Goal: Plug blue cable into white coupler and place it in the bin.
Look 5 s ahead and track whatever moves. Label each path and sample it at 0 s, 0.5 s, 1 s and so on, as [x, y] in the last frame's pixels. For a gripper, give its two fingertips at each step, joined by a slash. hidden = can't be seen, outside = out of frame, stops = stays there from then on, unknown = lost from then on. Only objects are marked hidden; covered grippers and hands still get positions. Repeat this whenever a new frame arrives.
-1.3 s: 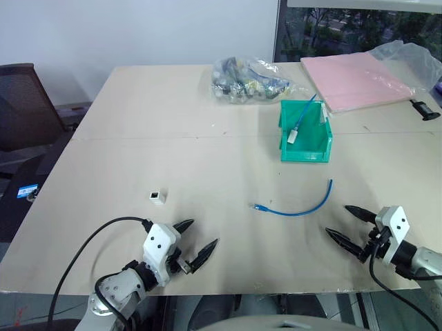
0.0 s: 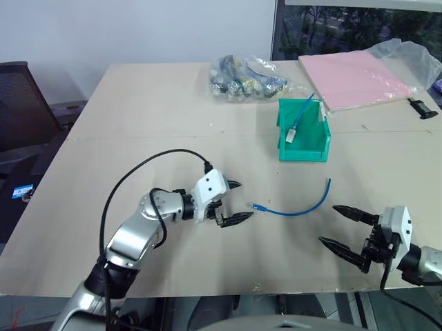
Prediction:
blue network cable: [301, 210] [301, 210] [297, 199] [313, 172] [316, 162] [320, 159] [329, 149] [327, 144] [321, 141] stops
white coupler: hidden hidden hidden hidden hidden hidden [155, 197] [155, 197] [155, 197] [172, 184] [221, 182]
left gripper: [242, 185]/[254, 212] [253, 189]/[256, 220] [255, 200]/[256, 208] [279, 190]/[280, 193] [283, 184]/[284, 187] [285, 185]/[286, 188] [258, 181]/[273, 198] [208, 186]/[234, 198] [154, 194]/[190, 196] [164, 182]/[190, 182] [222, 180]/[231, 184]
right gripper: [318, 237]/[332, 206] [314, 231]/[329, 200] [314, 230]/[329, 199] [294, 203]/[306, 184] [283, 183]/[289, 175] [283, 179]/[286, 175] [290, 169]/[294, 166] [286, 167]/[290, 164] [279, 168]/[283, 164] [280, 167]/[283, 162] [279, 171]/[282, 166]

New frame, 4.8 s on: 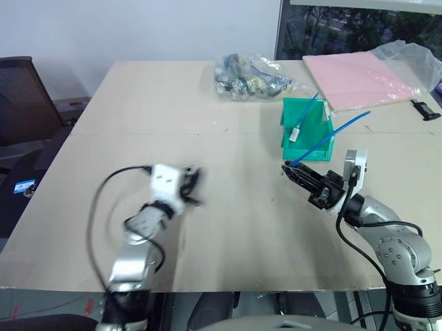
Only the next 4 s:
blue network cable: [327, 138] [316, 140] [301, 144] [294, 148] [292, 148] [287, 150] [289, 131] [306, 89] [303, 92]
white coupler: [189, 172] [269, 199] [271, 198] [271, 199] [271, 199] [268, 200] [268, 183] [283, 141] [291, 131]
left gripper: [185, 168]/[200, 168] [277, 198]/[278, 208] [279, 198]/[280, 207] [279, 198]/[280, 207] [279, 199]/[280, 207] [277, 200]/[278, 208] [269, 179]/[276, 197] [256, 137]/[275, 157] [244, 121]/[269, 137]
right gripper: [282, 166]/[285, 161] [276, 179]/[278, 173] [270, 188]/[272, 182] [268, 192]/[270, 186] [266, 195]/[268, 188] [263, 196]/[265, 190] [265, 174]/[268, 169] [282, 125]/[285, 121] [312, 93]/[331, 88]

